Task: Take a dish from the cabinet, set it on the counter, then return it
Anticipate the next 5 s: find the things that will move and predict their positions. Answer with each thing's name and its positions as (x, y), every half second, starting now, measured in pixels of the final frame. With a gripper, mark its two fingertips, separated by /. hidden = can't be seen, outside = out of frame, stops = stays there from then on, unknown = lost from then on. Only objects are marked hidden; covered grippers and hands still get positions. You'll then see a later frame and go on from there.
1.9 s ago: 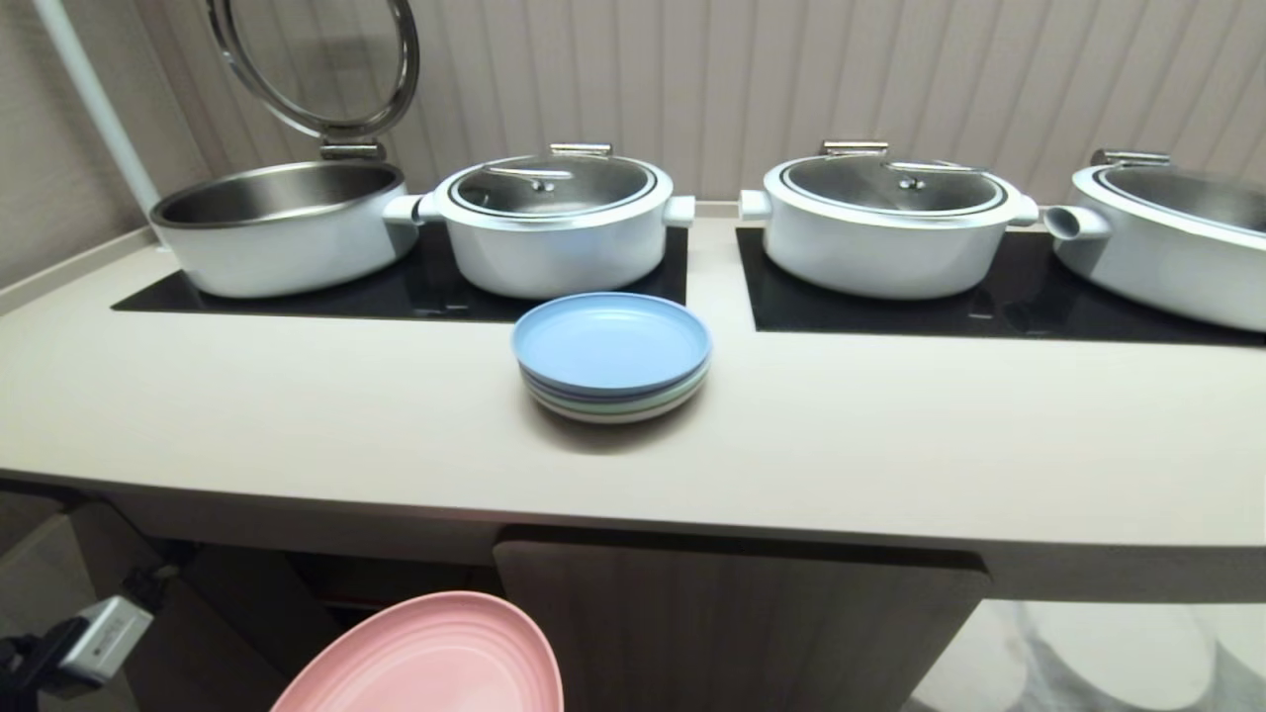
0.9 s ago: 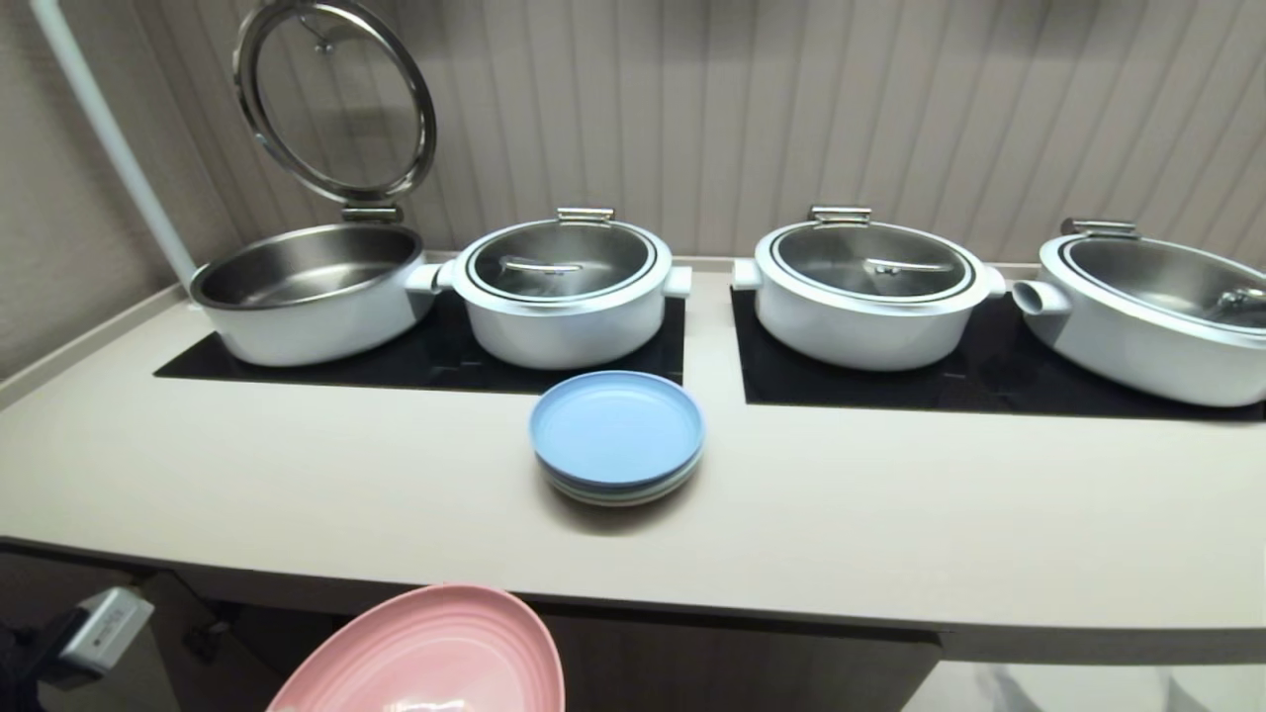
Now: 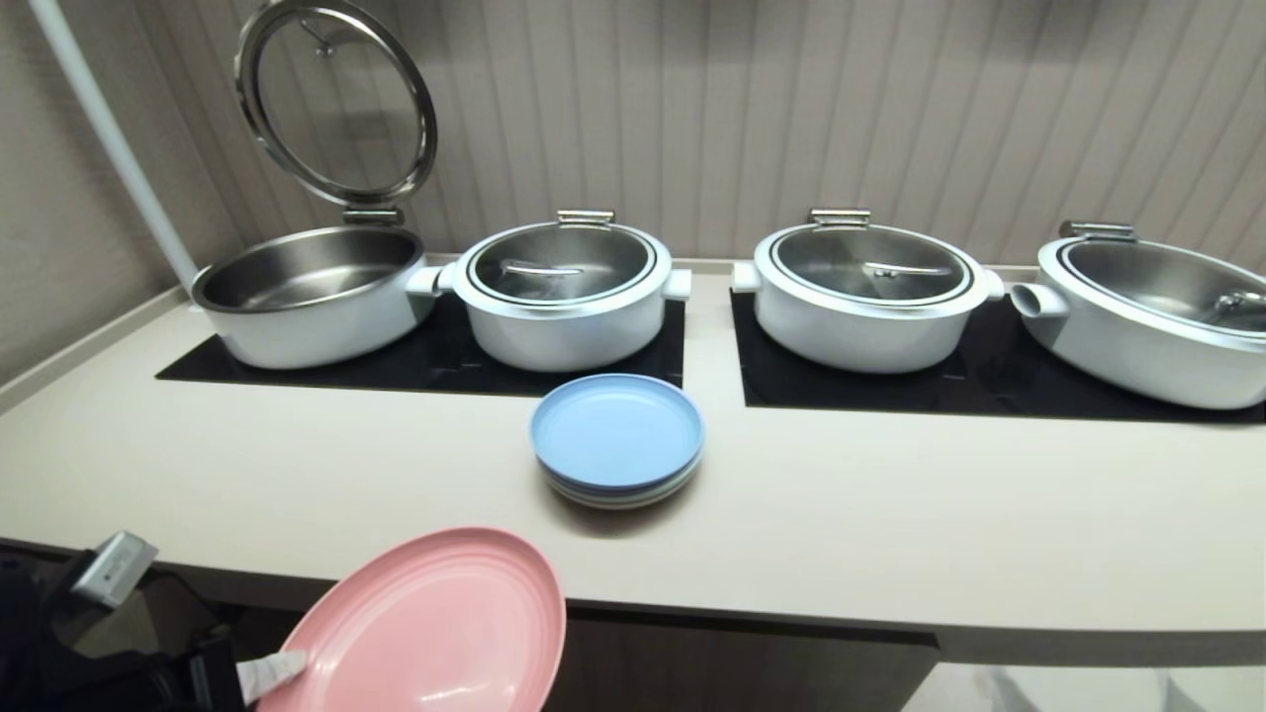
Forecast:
pink plate: (413, 647) (389, 613) (385, 558) (381, 504) (376, 502) (386, 494) (390, 489) (400, 487) (405, 489) (393, 497) (378, 502)
robot's left gripper: (283, 671)/(288, 669) (265, 637)/(270, 634) (260, 564)/(264, 561) (266, 529)/(271, 526) (265, 531)/(270, 528) (278, 523)/(282, 520) (283, 517)/(287, 514) (295, 518)/(299, 515) (311, 514)/(315, 512) (284, 530)/(340, 496) (264, 537)/(350, 485)

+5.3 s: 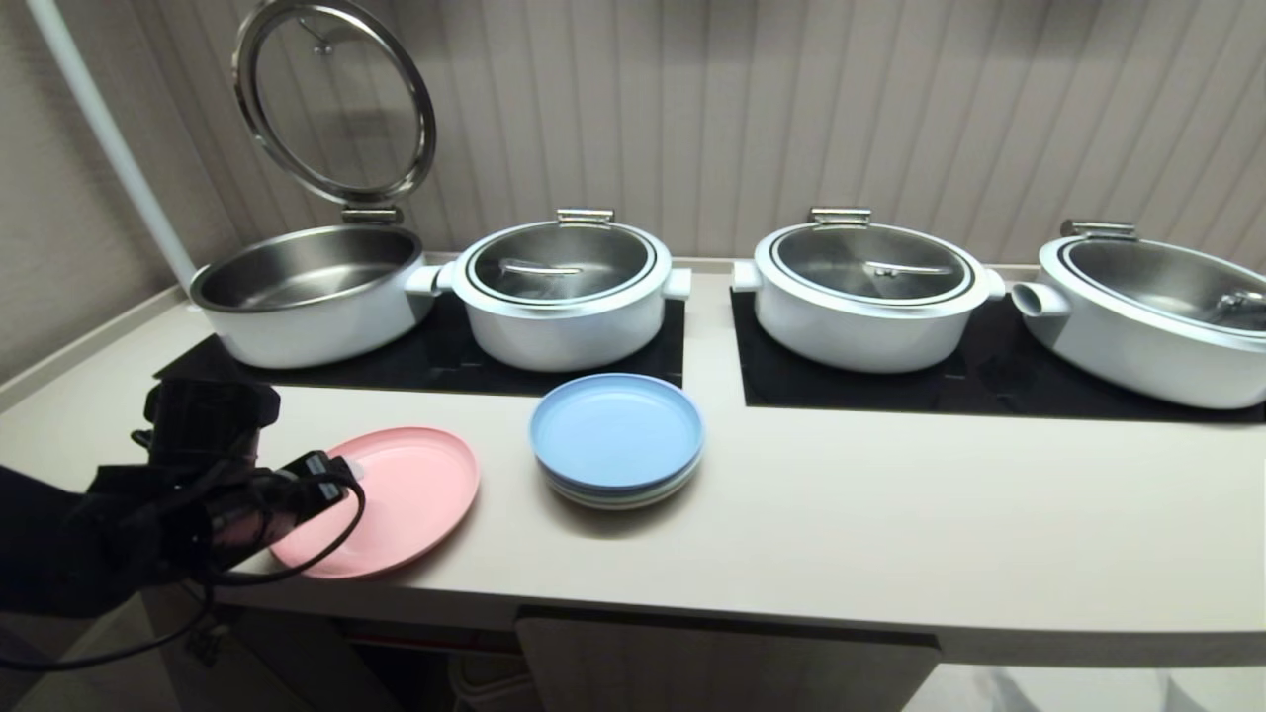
robot's left gripper: (259, 529)/(352, 473) (260, 511)/(356, 455) (271, 471)/(364, 418) (284, 464)/(377, 416) (276, 434)/(376, 396) (278, 429)/(384, 409) (277, 442)/(362, 430) (304, 455)/(307, 455) (282, 485)/(285, 485) (257, 508)/(261, 508) (172, 566)/(176, 565)

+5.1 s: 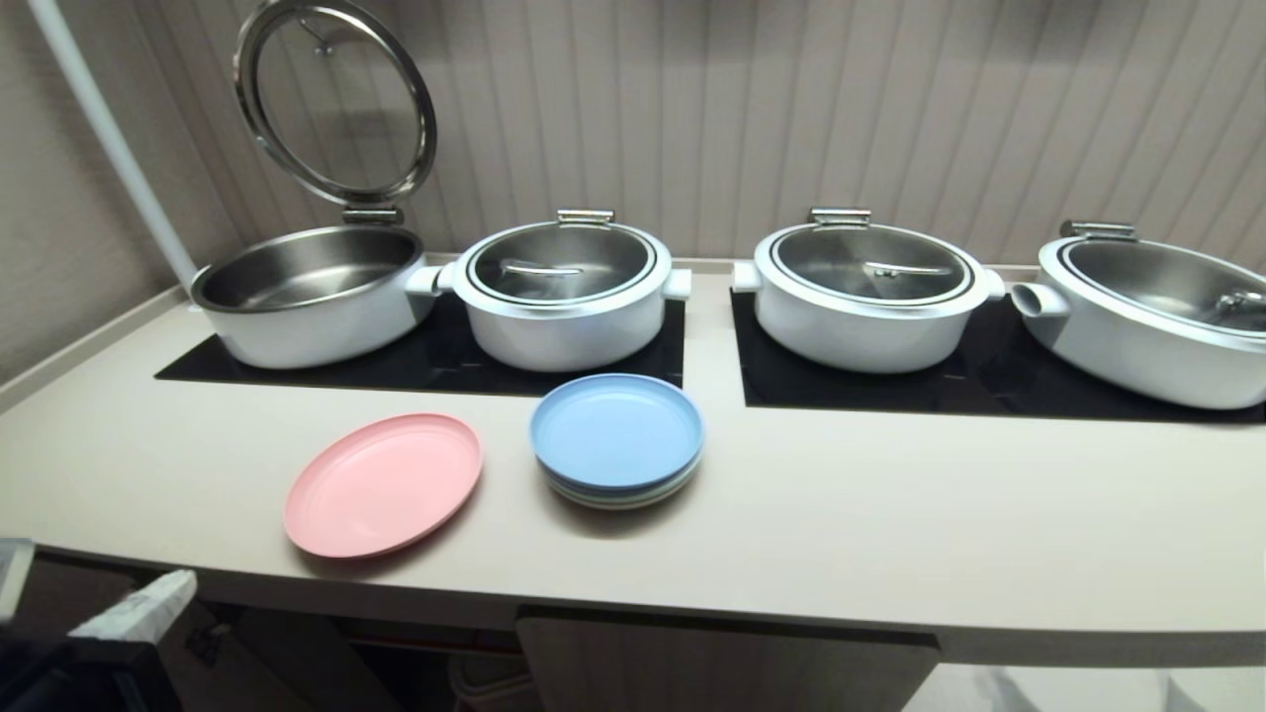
robot's left gripper: (161, 591)/(166, 591) outside outside outside outside outside outside outside outside outside outside

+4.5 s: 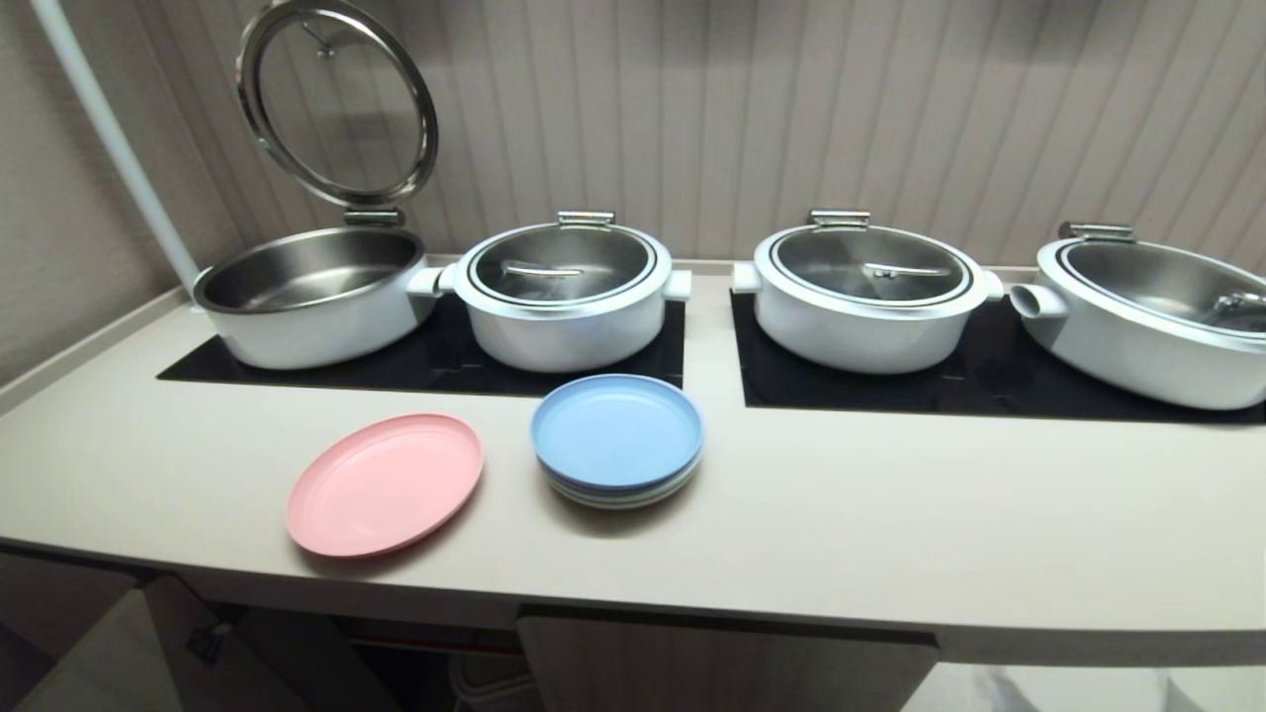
robot's left gripper: outside outside (129, 489)/(133, 489) (207, 493)/(211, 492) (226, 513)/(252, 506) (222, 519)/(309, 495) (216, 517)/(324, 485) (227, 519)/(337, 485) (235, 505)/(347, 475) (245, 502)/(354, 479) (255, 508)/(361, 487)

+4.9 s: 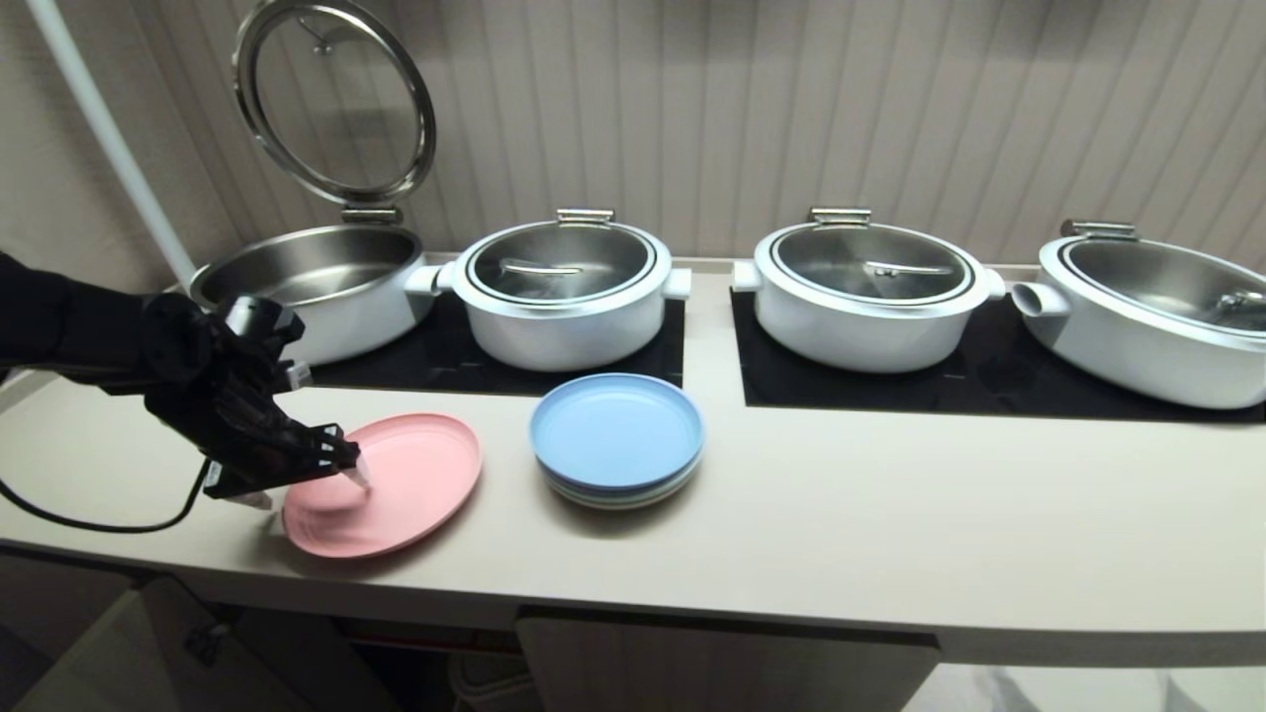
pink plate: (384, 485) (384, 485) (384, 485) (384, 485) (384, 485) (384, 482) (390, 445) (392, 449) (403, 453) (407, 468) (403, 490)
robot's left gripper: (253, 508)/(360, 486) (265, 509)/(370, 489) (270, 507)/(373, 487) (269, 505)/(371, 484) (258, 502)/(361, 480) (274, 498)/(353, 479) (301, 490)/(312, 487) (301, 486)/(312, 484) (304, 474)/(311, 472) (305, 487)/(310, 485) (299, 513)/(305, 511)

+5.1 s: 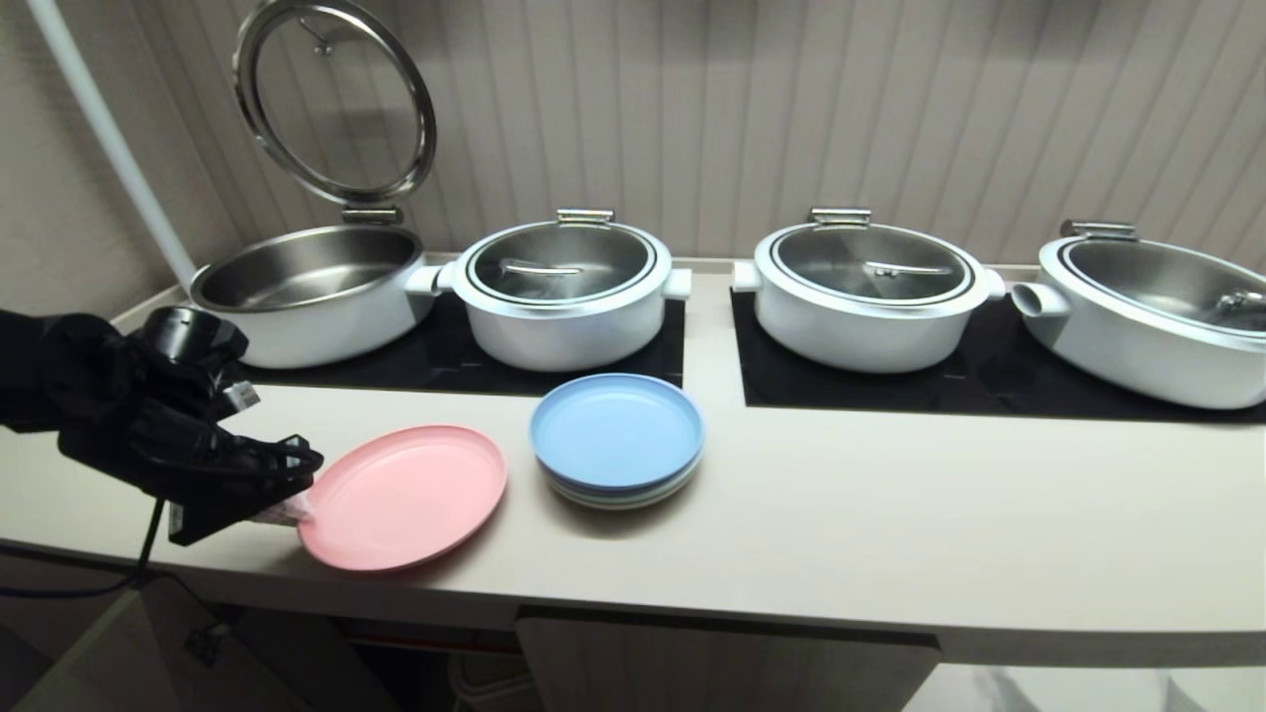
pink plate: (402, 496) (382, 514) (384, 538) (380, 565) (378, 598) (377, 640) (376, 682) (381, 706) (393, 709) (408, 710) (414, 710)
robot's left gripper: (291, 524)/(297, 521) (263, 544)/(269, 541) (260, 568)/(266, 565) (249, 595)/(255, 591) (238, 634)/(244, 630) (223, 689)/(229, 685) outside outside outside outside outside

